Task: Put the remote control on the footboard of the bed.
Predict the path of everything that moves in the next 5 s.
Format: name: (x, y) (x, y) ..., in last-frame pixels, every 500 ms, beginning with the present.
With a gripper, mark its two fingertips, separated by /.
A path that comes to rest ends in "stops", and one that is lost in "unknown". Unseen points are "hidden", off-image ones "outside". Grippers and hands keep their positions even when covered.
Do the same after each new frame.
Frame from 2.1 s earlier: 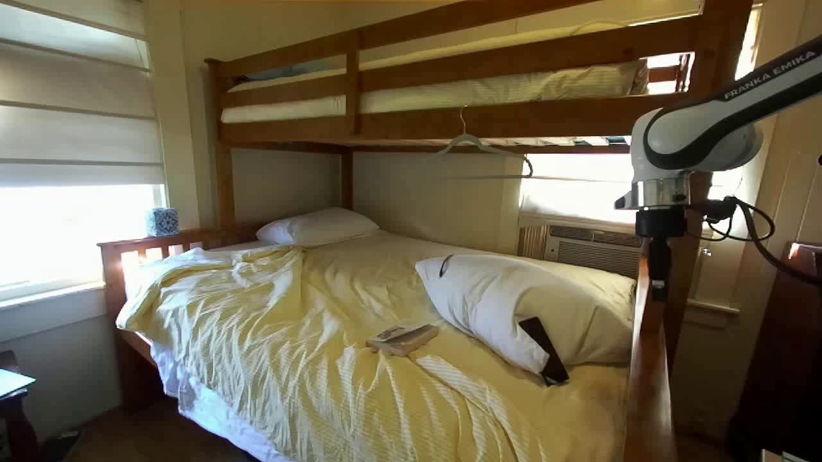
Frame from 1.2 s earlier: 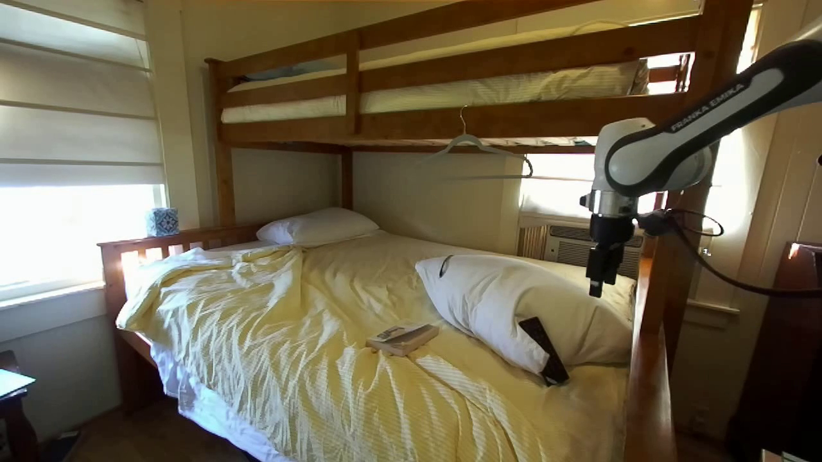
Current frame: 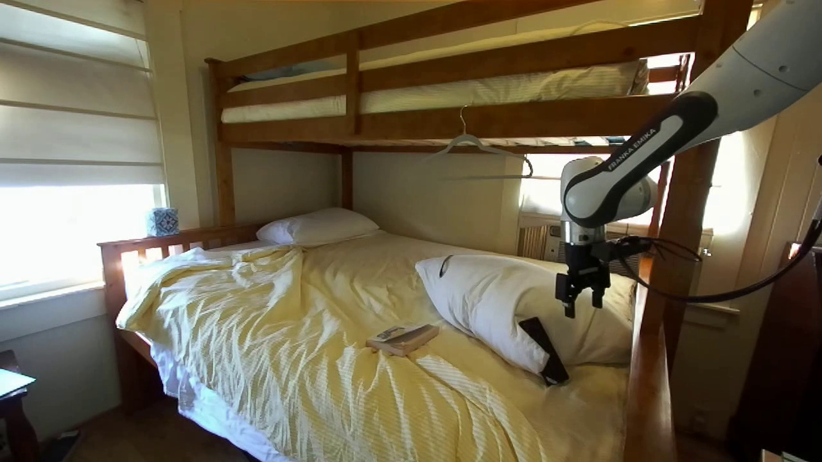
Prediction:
gripper: (597, 307)/(572, 316) (605, 315)/(579, 327) (603, 312)/(579, 328) (566, 309)/(542, 321) (544, 325)/(522, 339) (546, 322)/(522, 337) (556, 320)/(530, 335) (564, 322)/(538, 337) (560, 322)/(535, 338) (548, 322)/(525, 339) (545, 325)/(521, 339)

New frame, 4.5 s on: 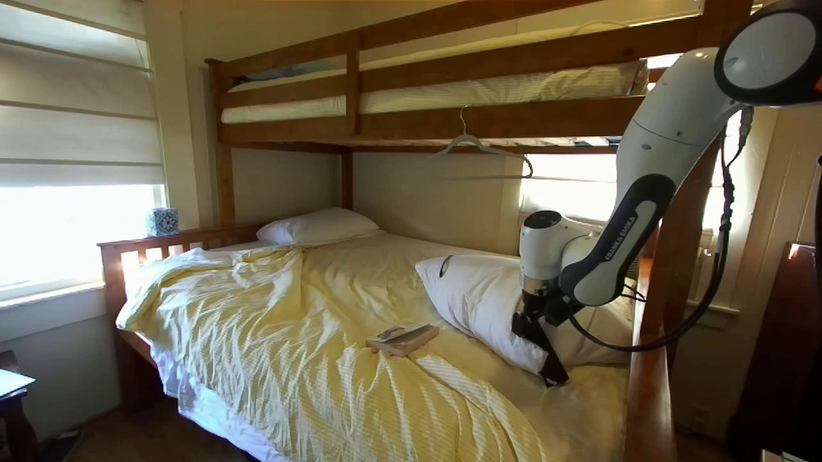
black remote control: (543, 350) (542, 343) (540, 337) (545, 335) (563, 340) (546, 353) (525, 381) stops
gripper: (548, 323)/(525, 340) (544, 325)/(521, 339) (535, 325)/(518, 335) (534, 306)/(518, 317) (555, 326)/(543, 338) (560, 285)/(548, 295) (569, 280)/(557, 292) (551, 326)/(549, 347) (525, 342)/(528, 364) (508, 361)/(525, 385) (508, 365)/(532, 388)

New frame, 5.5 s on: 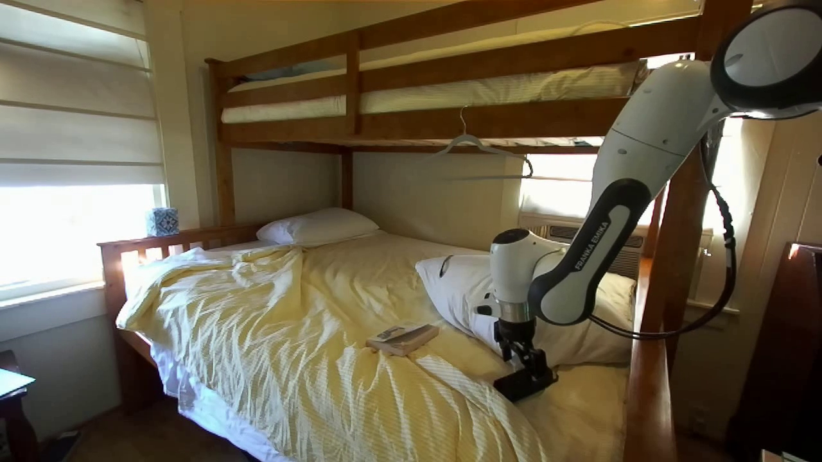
black remote control: (525, 381) (525, 381) (526, 378) (528, 374) (529, 370) (582, 361) (604, 343) (610, 320) (622, 303) (651, 302) (650, 303)
gripper: (508, 360)/(532, 384) (503, 371)/(526, 395) (504, 382)/(519, 397) (487, 370)/(501, 386) (508, 372)/(527, 387) (572, 372)/(598, 389) (551, 319)/(572, 337) (563, 318)/(588, 334) (599, 308)/(630, 317) (629, 309)/(660, 317) (632, 314)/(665, 319)

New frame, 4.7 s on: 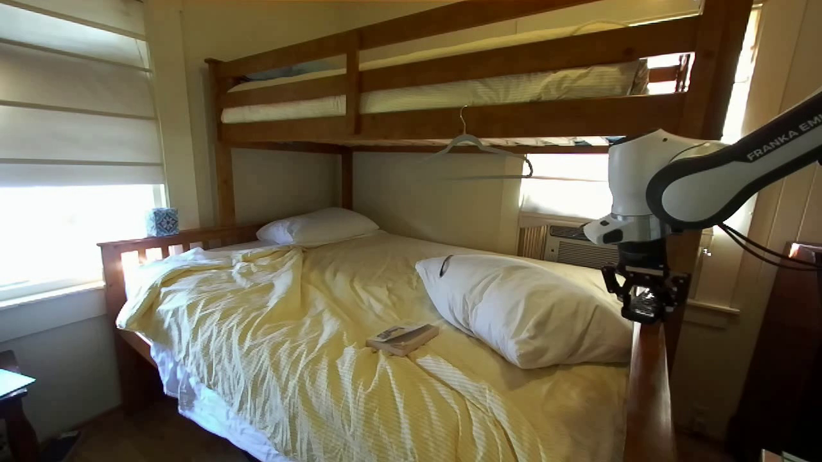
black remote control: (649, 303) (651, 303) (662, 310) (658, 319) (647, 326) (645, 338) (655, 336) (662, 337) (659, 338) (649, 338) (633, 344)
gripper: (630, 311)/(662, 318) (633, 315)/(667, 318) (644, 320)/(676, 325) (645, 330)/(676, 336) (632, 337)/(663, 343) (625, 356)/(657, 357) (639, 343)/(669, 345) (646, 347)/(677, 349) (642, 345)/(673, 348) (630, 346)/(659, 349) (616, 354)/(647, 358)

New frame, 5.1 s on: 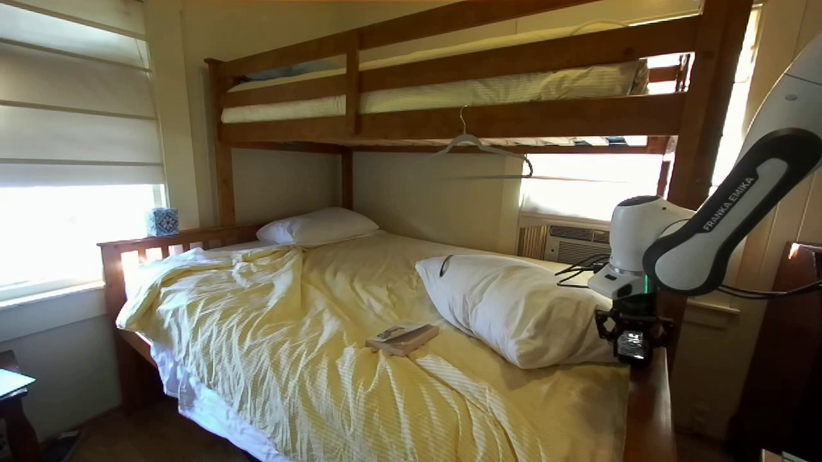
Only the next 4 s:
black remote control: (633, 344) (633, 341) (637, 332) (641, 333) (648, 335) (644, 335) (643, 337) (644, 343) (645, 346)
gripper: (617, 354)/(647, 358) (617, 350)/(647, 356) (621, 342)/(649, 351) (623, 342)/(651, 352) (632, 342)/(660, 353) (627, 343)/(655, 354) (627, 346)/(655, 356) (623, 342)/(662, 356) (614, 330)/(658, 345)

